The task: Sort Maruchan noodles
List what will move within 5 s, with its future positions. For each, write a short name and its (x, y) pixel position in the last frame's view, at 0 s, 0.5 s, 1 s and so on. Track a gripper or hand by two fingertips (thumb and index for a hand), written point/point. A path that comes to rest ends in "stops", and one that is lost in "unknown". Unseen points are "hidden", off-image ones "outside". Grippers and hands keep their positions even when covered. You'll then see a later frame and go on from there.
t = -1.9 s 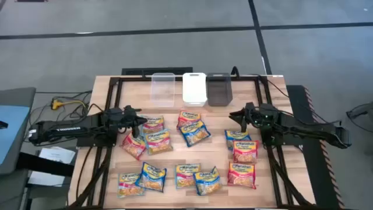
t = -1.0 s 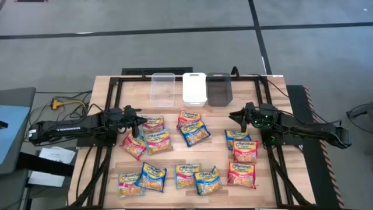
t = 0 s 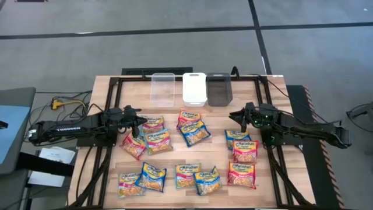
robot's right gripper: (229, 117)/(230, 114) (229, 117)/(230, 114) (229, 117)/(230, 114) (229, 117)/(230, 114) (229, 112)/(229, 109) (236, 98)/(238, 91) (249, 80)/(253, 71) (220, 73)/(225, 64) (202, 88)/(204, 80) (194, 108)/(195, 100) (190, 120)/(190, 112)

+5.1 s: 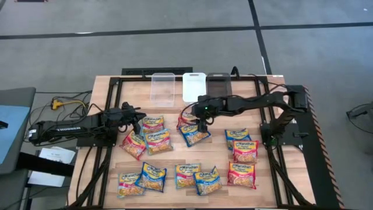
blue Maruchan noodle packet: (195, 133) (195, 133) (195, 133) (197, 134) (198, 133) (198, 132) (196, 125) (193, 114) (194, 83) (195, 69) (195, 69)
human hand: outside outside outside outside outside outside outside outside outside (223, 208)/(224, 204) (219, 200)/(221, 195)
robot's right gripper: (190, 121)/(191, 114) (191, 128)/(190, 120) (193, 129)/(193, 122) (196, 130)/(196, 124) (198, 128)/(199, 127) (199, 127)/(199, 127) (195, 121)/(195, 121) (194, 109)/(194, 109) (195, 81)/(195, 81) (196, 65)/(196, 65) (196, 66)/(196, 66)

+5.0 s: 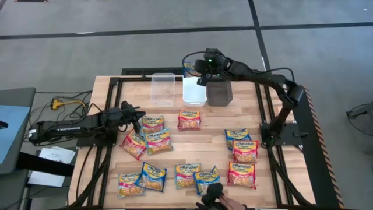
blue Maruchan noodle packet: (195, 69) (194, 74) (194, 78) stops
robot's left gripper: (146, 113)/(146, 113) (146, 113)/(146, 113) (146, 113)/(146, 113) (146, 113)/(146, 113) (146, 113)/(146, 113) (146, 109)/(147, 110) (145, 100)/(148, 104) (146, 101)/(148, 106) (144, 110)/(145, 115) (150, 118)/(152, 122) (155, 125)/(156, 129)
robot's right gripper: (196, 66)/(196, 66) (194, 74)/(194, 74) (194, 76)/(194, 76) (194, 77)/(195, 75) (195, 76)/(196, 72) (192, 74)/(194, 70) (191, 70)/(192, 65) (201, 62)/(204, 58) (201, 66)/(204, 61) (200, 70)/(203, 65) (203, 74)/(206, 69)

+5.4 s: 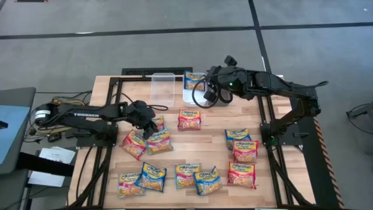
pink and light-blue Maruchan noodle packet: (158, 142) (158, 142) (158, 142) (158, 142) (159, 142) (162, 143) (164, 145) (161, 146) (160, 146) (160, 148) (160, 149)
robot's left gripper: (158, 127)/(159, 131) (158, 131)/(159, 135) (158, 132)/(159, 137) (158, 133)/(159, 136) (158, 135)/(158, 135) (163, 137)/(163, 137) (164, 140)/(164, 140) (162, 141)/(162, 141) (160, 136)/(161, 139) (160, 142)/(160, 145) (160, 145)/(161, 146)

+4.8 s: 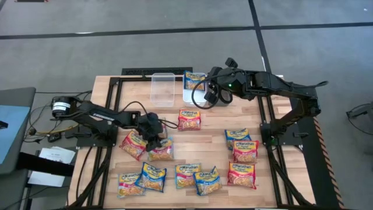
robot's right gripper: (206, 78)/(209, 73) (205, 79)/(208, 75) (200, 113)/(201, 109) (190, 129)/(191, 125) (185, 130)/(186, 126) (181, 135)/(182, 131) (172, 141)/(174, 137) (168, 147)/(170, 140) (170, 150)/(172, 142) (170, 151)/(173, 143) (170, 153)/(173, 146)

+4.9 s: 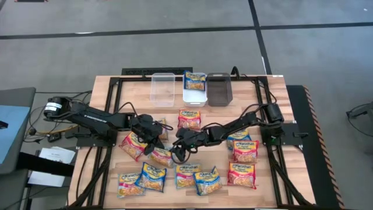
pink and light-blue Maruchan noodle packet: (162, 155) (163, 156) (163, 156) (164, 156) (164, 156) (164, 155) (183, 139) (194, 123) (203, 106) (211, 89) (218, 75)
robot's left gripper: (164, 148)/(164, 148) (165, 148)/(165, 148) (165, 148)/(165, 148) (166, 148)/(166, 148) (167, 147)/(167, 147) (169, 145)/(169, 145) (172, 142)/(172, 142) (172, 140)/(172, 140) (174, 131)/(174, 131) (174, 121)/(174, 121) (173, 117)/(173, 117)
robot's right gripper: (170, 151)/(173, 144) (169, 149)/(173, 142) (169, 150)/(173, 143) (170, 154)/(174, 147) (172, 151)/(173, 149) (173, 150)/(173, 150) (182, 142)/(183, 142) (195, 128)/(195, 128) (208, 100)/(208, 100) (223, 74)/(223, 74) (225, 72)/(225, 72)

